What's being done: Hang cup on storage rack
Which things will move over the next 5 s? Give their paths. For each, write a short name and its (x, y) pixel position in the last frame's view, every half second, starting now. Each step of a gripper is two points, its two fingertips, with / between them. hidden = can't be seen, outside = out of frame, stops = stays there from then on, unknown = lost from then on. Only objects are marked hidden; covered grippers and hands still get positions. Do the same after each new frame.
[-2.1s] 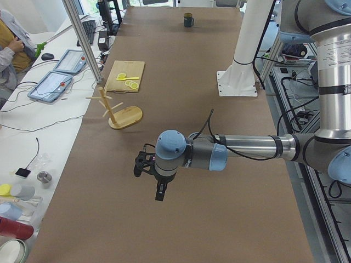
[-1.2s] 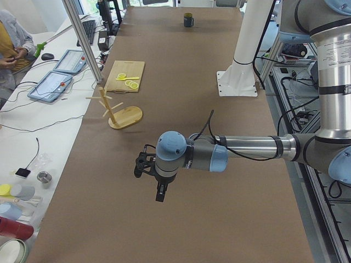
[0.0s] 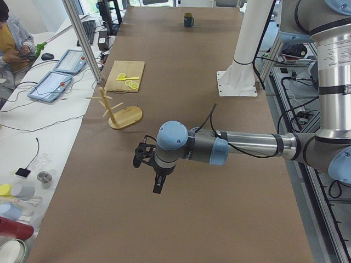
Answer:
dark teal mug with yellow interior: (188, 20) (188, 20) (188, 20) (188, 20) (188, 20) (188, 20) (188, 20) (186, 20) (184, 20) (178, 26) (176, 39)
robot's right gripper: (180, 3)/outside (179, 3)/outside (183, 5)/(183, 1) (187, 7)/(188, 3) (188, 11)/(187, 7) (188, 13)/(187, 9) (189, 15)/(188, 11) (189, 15)/(188, 14) (185, 15)/(185, 15) (177, 20)/(177, 20) (175, 37)/(175, 36)

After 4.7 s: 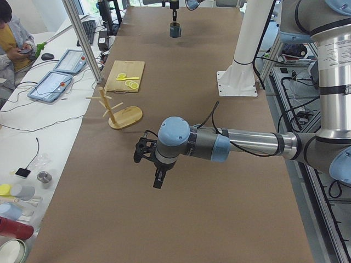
dark teal mug with yellow interior: (175, 30) (176, 46) (178, 62) (179, 72) (180, 76) (182, 78) (182, 79) (182, 79) (182, 79) hidden hidden
robot's left gripper: (157, 184)/(163, 164) (157, 185)/(163, 165) (157, 185)/(163, 165) (157, 185)/(163, 165) (155, 179)/(161, 159) (155, 173)/(162, 154) (150, 162)/(159, 144) (146, 134)/(157, 119) (143, 103)/(155, 91) (151, 89)/(163, 79) (167, 83)/(177, 75)
robot's right gripper: (175, 25)/(175, 25) (176, 46)/(176, 46) (180, 59)/(180, 59) (179, 67)/(179, 67) (181, 70)/(181, 70) (183, 72)/(183, 71) (183, 72)/(184, 69) (177, 57)/(179, 52) (171, 46)/(172, 41) (168, 41)/(168, 36) (165, 39)/(165, 33)

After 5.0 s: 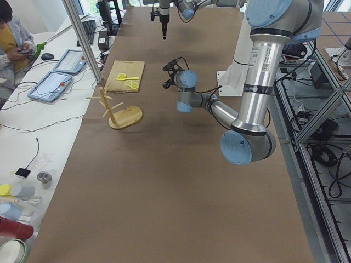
dark teal mug with yellow interior: hidden hidden (182, 79) (182, 79) (182, 78) (181, 73) (180, 68) (165, 66) (149, 66) (134, 70) (119, 75)
robot's left gripper: (166, 84)/(177, 76) (180, 83)/(189, 76) (182, 84)/(192, 77) (182, 84)/(191, 78) (184, 82)/(188, 79) (186, 80)/(188, 78) (184, 72)/(187, 70) (173, 69)/(174, 66) (153, 70)/(155, 67) (136, 75)/(136, 72) (129, 76)/(129, 73)
robot's right gripper: (165, 39)/(165, 33) (161, 29)/(161, 24) (162, 22)/(161, 17) (163, 22)/(162, 17) (164, 22)/(162, 17) (164, 21)/(163, 17) (165, 19)/(164, 14) (169, 14)/(168, 10) stops

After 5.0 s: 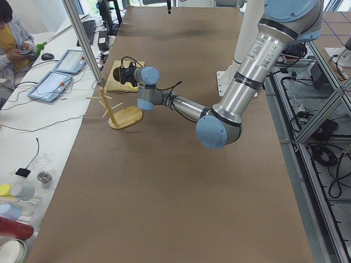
dark teal mug with yellow interior: (119, 75) (114, 75) (111, 75) (110, 76) (108, 76) (108, 79) (109, 82) (110, 84) (111, 86) stops
robot's left gripper: (129, 76)/(129, 73) (125, 74)/(124, 71) (119, 75)/(117, 72) (116, 78)/(113, 75) (115, 80)/(112, 78) (114, 82)/(111, 81) (116, 85)/(113, 84) (116, 86)/(113, 85) (117, 88)/(114, 87) (124, 90)/(112, 87) (136, 96)/(124, 90)

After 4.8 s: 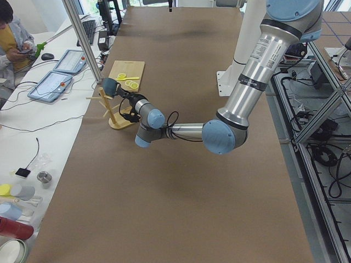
robot's left gripper: (132, 93)/(119, 88) (144, 106)/(135, 96) (145, 123)/(143, 108) (137, 134)/(143, 118) (127, 152)/(137, 137) (115, 156)/(124, 141) (116, 149)/(123, 133) (127, 142)/(132, 125) (138, 150)/(142, 133) (146, 161)/(150, 144) (153, 171)/(156, 154)

